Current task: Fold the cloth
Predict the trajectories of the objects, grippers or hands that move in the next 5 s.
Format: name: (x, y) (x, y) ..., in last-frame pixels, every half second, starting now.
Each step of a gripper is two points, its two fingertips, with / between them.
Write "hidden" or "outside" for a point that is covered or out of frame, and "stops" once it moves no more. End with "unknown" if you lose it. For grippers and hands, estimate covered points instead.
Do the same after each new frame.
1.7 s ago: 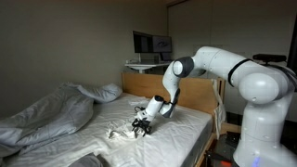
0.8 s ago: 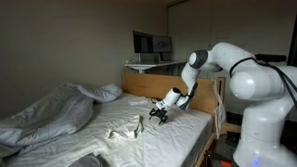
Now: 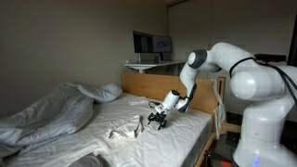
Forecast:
gripper: (149, 125)/(158, 129) (141, 128)/(151, 134) (121, 140)/(132, 145) (123, 138)/(133, 143) (123, 138)/(133, 143) (123, 137)/(133, 142) (125, 136)/(136, 141) (127, 132)/(137, 137) (128, 133)/(138, 138) (126, 134)/(136, 139) (122, 137)/(129, 141)

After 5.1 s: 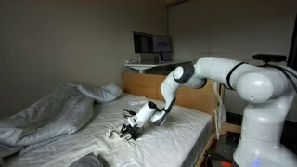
gripper: (121, 137)/(127, 140) (121, 138)/(122, 139) (122, 139)/(123, 139) (122, 137)/(123, 137) (117, 127)/(118, 127) (115, 124)/(116, 124) (118, 123)/(119, 124) (117, 119)/(118, 119) (113, 119)/(114, 120) (108, 113)/(112, 114) (103, 102)/(111, 104)

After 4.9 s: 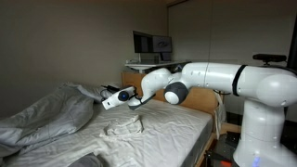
gripper: (103, 103)/(111, 105) (105, 110)/(114, 113) (111, 123)/(121, 127) (116, 119)/(126, 122) (126, 120)/(137, 122) (137, 121)/(148, 123) (139, 125)/(149, 128) (135, 129)/(145, 133) (135, 131)/(140, 133) (136, 133)/(136, 134) (133, 139)/(134, 140)

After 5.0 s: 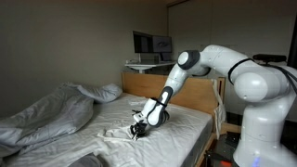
white cloth: (122, 133) (121, 141) (121, 147) stops
gripper: (133, 139)/(134, 140) (126, 154)/(127, 155) (126, 163)/(130, 164) (132, 158)/(143, 160) (136, 137)/(148, 140) (122, 133)/(134, 135) (120, 134)/(132, 136) (121, 131)/(133, 133) (125, 128)/(137, 130) (126, 130)/(138, 132) (128, 133)/(139, 135)

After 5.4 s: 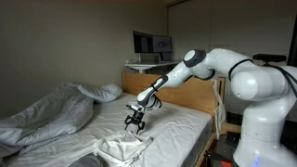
gripper: (126, 130)/(136, 134) (126, 132)/(136, 136) (122, 135)/(132, 140) (121, 136)/(128, 139) (120, 137)/(121, 137) (119, 134)/(120, 134) (119, 130)/(120, 131) (123, 131)/(124, 131) (121, 132)/(122, 132) (122, 132)/(123, 133) (121, 132)/(125, 133)

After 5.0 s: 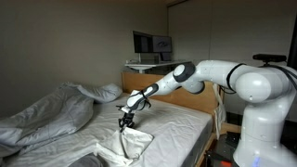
gripper: (121, 132)/(125, 133) (116, 130)/(125, 131) (110, 120)/(120, 123) (105, 114)/(115, 117) (101, 117)/(111, 121) (99, 129)/(110, 133) (94, 146)/(106, 145) (86, 149)/(98, 143) (86, 137)/(96, 128) (85, 132)/(95, 122) (90, 135)/(99, 124)

